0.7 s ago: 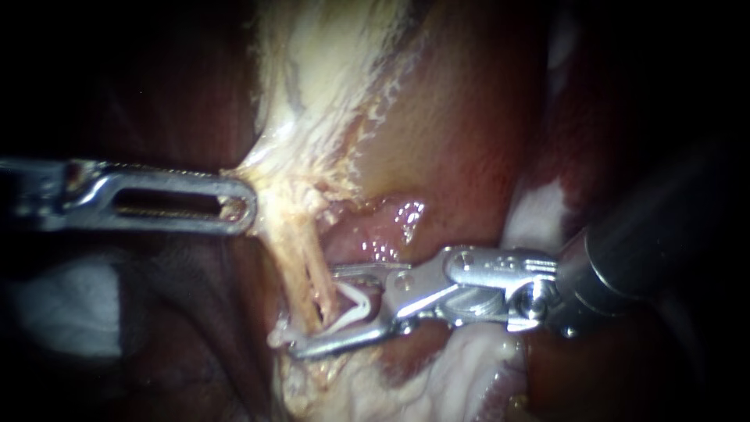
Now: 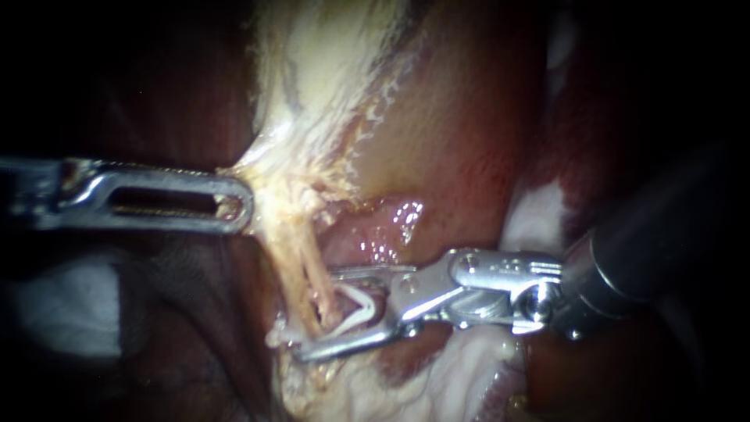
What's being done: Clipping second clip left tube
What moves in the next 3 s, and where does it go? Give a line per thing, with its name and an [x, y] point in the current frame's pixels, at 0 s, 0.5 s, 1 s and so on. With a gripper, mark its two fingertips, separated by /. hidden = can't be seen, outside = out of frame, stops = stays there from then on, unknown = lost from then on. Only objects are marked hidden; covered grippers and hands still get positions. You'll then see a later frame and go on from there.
white surgical clip: [327, 315] [330, 317] [332, 320] [324, 319] [314, 323] [303, 340] [286, 345]
yellowish tissue tube: [292, 286] [290, 285] [288, 285] [283, 287] [279, 289] [276, 291] [270, 293]
right gripper: [292, 279]/[296, 356] [298, 283]/[303, 361] [305, 286]/[310, 366] [294, 287]/[298, 365] [279, 291]/[281, 368] [263, 314]/[266, 394] [240, 321]/[244, 397]

